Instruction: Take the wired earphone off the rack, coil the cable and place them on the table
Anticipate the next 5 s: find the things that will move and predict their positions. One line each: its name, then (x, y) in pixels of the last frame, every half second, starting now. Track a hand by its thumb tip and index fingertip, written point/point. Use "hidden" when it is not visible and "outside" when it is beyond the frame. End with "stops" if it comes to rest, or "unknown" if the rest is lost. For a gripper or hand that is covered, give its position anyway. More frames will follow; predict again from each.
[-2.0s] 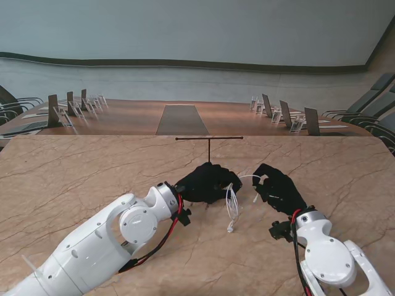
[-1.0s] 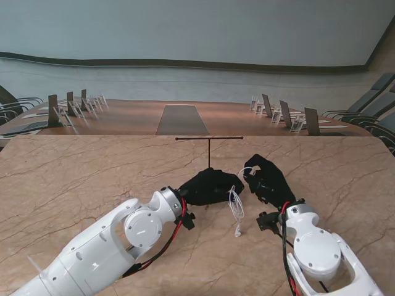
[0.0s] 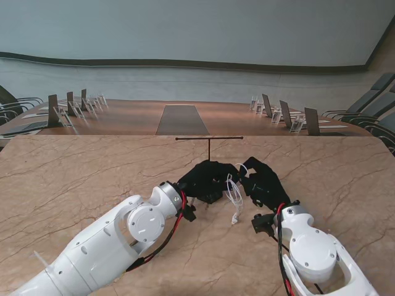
white wired earphone: (235, 191) (234, 188) (235, 188) (233, 184) (232, 183) stops
left hand: (233, 179)/(239, 175) (233, 178)/(239, 173) (234, 178)/(239, 172) (233, 175)/(239, 170) (233, 175)/(239, 169) (233, 175)/(238, 166) stops
right hand: (242, 179)/(241, 170) (244, 177)/(244, 169) (243, 178)/(243, 170) (239, 181)/(239, 171) (239, 183)/(239, 173) (238, 184)/(238, 175) (237, 181)/(236, 173) (233, 184)/(234, 175) (237, 183)/(236, 174) (243, 181)/(241, 172) (242, 184)/(237, 181)

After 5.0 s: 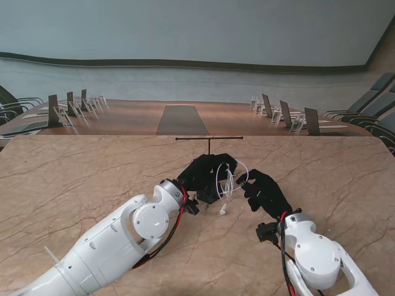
white wired earphone: (229, 183) (229, 184) (227, 183) (229, 181) (228, 183) (225, 183) (228, 184) (228, 183) (227, 182) (228, 188) (230, 194)
left hand: (232, 173)/(236, 165) (233, 174)/(238, 166) (233, 173)/(238, 165) (233, 173)/(237, 165) (233, 175)/(236, 166) (233, 175)/(237, 166) (234, 175)/(238, 166) (234, 175)/(237, 167) (234, 175)/(237, 167) (233, 176)/(236, 168) (234, 182)/(238, 174)
right hand: (242, 184)/(237, 181) (238, 186)/(236, 179) (234, 187)/(234, 179) (236, 185)/(233, 175) (239, 182)/(235, 178) (233, 189)/(231, 183) (235, 182)/(236, 173) (240, 184)/(238, 174) (244, 184)/(239, 173) (250, 188)/(247, 175) (252, 196)/(248, 183)

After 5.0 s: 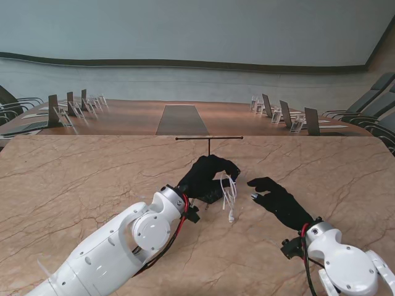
white wired earphone: (230, 194) (232, 194) (232, 191) (233, 189) (233, 188) (234, 184) (231, 187) (230, 188) (230, 188) (230, 186) (229, 184)
left hand: (234, 182)/(238, 174) (234, 182)/(239, 174) (232, 179)/(238, 171) (233, 180)/(239, 171) (235, 182)/(242, 173) (235, 180)/(241, 171) (235, 180)/(241, 171) (233, 179)/(238, 170) (230, 177)/(236, 168) (229, 175)/(235, 166) (226, 173)/(233, 164)
right hand: (252, 196)/(248, 183) (249, 209)/(244, 201) (236, 219)/(233, 212) (231, 215)/(229, 203) (225, 216)/(222, 203) (221, 213)/(222, 194) (219, 209)/(219, 196) (222, 212)/(222, 203) (227, 216)/(226, 209) (232, 221)/(232, 213) (236, 224)/(235, 215)

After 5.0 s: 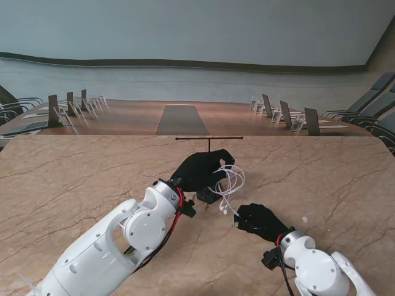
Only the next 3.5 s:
white wired earphone: (229, 184) (227, 187) (230, 197) (239, 214) (241, 223) (231, 223) (223, 224) (223, 224)
left hand: (226, 173)/(233, 164) (225, 176)/(232, 167) (229, 186)/(236, 177) (240, 204)/(246, 194) (240, 214)/(244, 205) (227, 217)/(229, 205) (218, 213)/(217, 197) (210, 211)/(207, 194)
right hand: (235, 224)/(235, 216) (245, 220)/(243, 203) (253, 215)/(251, 194) (260, 207)/(259, 186) (264, 204)/(262, 185) (257, 206)/(256, 188) (254, 207)/(252, 189) (247, 212)/(244, 192)

